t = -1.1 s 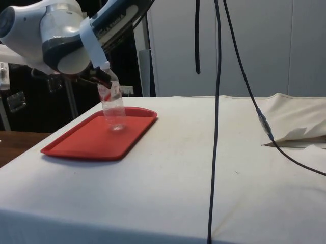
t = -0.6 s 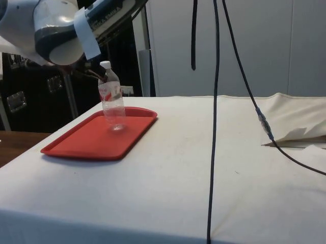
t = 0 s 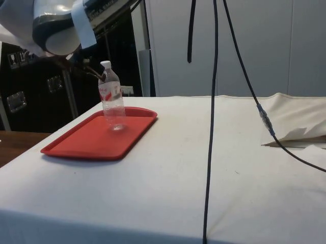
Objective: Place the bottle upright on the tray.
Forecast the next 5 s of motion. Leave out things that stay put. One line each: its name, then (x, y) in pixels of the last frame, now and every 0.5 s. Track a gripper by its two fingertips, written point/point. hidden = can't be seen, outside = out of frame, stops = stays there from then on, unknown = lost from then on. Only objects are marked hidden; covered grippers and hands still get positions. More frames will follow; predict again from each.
black robot gripper: (103, 80)/(85, 79) (102, 77)/(81, 75) (100, 73)/(77, 71) (98, 69)/(75, 67) (97, 65)/(74, 63) (96, 61)/(72, 59) (96, 58)/(73, 55) (100, 54)/(78, 53) (104, 51)/(82, 52) (109, 49)/(87, 49) (115, 48)/(92, 46)

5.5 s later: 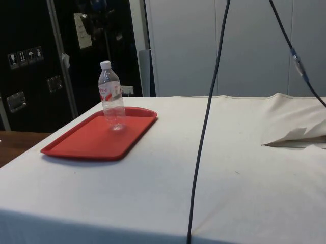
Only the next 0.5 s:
black robot gripper: (121, 46)/(96, 44) (129, 45)/(103, 42)

